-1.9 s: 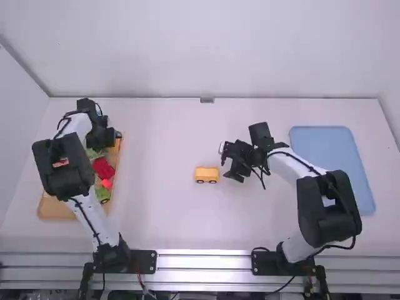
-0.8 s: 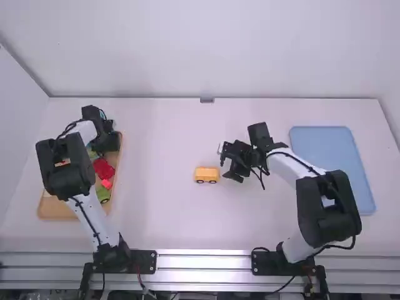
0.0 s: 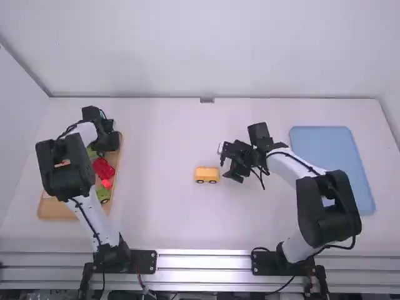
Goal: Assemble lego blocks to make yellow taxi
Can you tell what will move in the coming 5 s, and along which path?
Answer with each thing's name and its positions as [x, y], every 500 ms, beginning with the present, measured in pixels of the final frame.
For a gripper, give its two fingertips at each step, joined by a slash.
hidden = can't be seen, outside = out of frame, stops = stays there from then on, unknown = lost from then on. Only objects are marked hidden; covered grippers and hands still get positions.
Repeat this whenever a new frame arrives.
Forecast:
yellow lego cabin block: hidden [169, 165] [175, 171] [181, 176] [180, 176] [178, 175] [178, 175] [178, 175] [179, 175] [182, 168] [198, 169]
robot's left gripper: [111, 147]/[117, 147] [138, 140]/[144, 142] [179, 168]/[180, 174] [177, 171]/[178, 177] [176, 171]/[176, 178] [177, 168]/[177, 182] [177, 158]/[178, 181] [178, 167]/[178, 182] [178, 173]/[178, 178] [180, 166]/[180, 172] [197, 166]/[196, 173]
robot's right gripper: [223, 175]/[228, 152] [223, 172]/[228, 149] [221, 171]/[226, 148] [219, 172]/[224, 149] [219, 174]/[224, 151] [219, 174]/[224, 151] [219, 174]/[224, 151] [218, 174]/[222, 151] [219, 174]/[224, 151] [217, 174]/[221, 149] [210, 183]/[212, 161]

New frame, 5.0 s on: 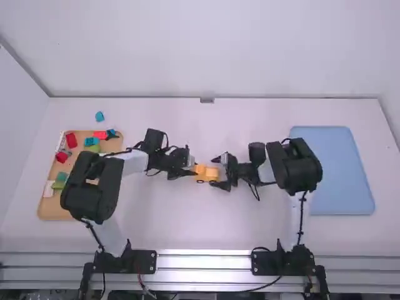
yellow lego cabin block: [199, 169] [200, 166] [202, 169] [206, 170] stops
robot's left gripper: [197, 166]/[197, 173] [199, 163]/[199, 170] [202, 166]/[202, 173] [207, 168]/[207, 174] [204, 167]/[204, 173] [203, 170]/[204, 176] [206, 170]/[207, 176] [205, 171]/[206, 177] [206, 172]/[207, 178] [207, 168]/[208, 175] [208, 167]/[209, 173]

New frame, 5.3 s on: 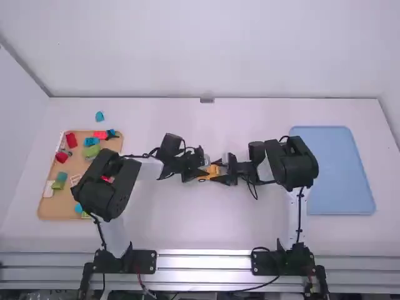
yellow wheeled lego chassis: [209, 173] [205, 174] [204, 174] [209, 165] [267, 144] [301, 159] [316, 175] hidden [316, 175] stops
yellow lego cabin block: [209, 169] [205, 171] [204, 171] [209, 162] [268, 140] [303, 157] [318, 173] hidden [319, 173] stops
robot's left gripper: [207, 166]/[208, 174] [206, 168]/[207, 175] [188, 156]/[190, 168] [160, 134]/[174, 150] [137, 138]/[159, 142] [135, 136]/[157, 137] [136, 136]/[159, 137] [119, 117]/[147, 120] [117, 135]/[140, 136] [123, 161]/[136, 161] [131, 177]/[134, 177]
robot's right gripper: [210, 177]/[210, 165] [207, 179]/[207, 166] [206, 179]/[206, 167] [207, 173]/[209, 161] [262, 145]/[274, 137] [313, 162]/[328, 163] [309, 162]/[335, 166] [290, 140]/[321, 137] [277, 151]/[300, 148] [278, 173]/[289, 173] [284, 173]/[287, 173]

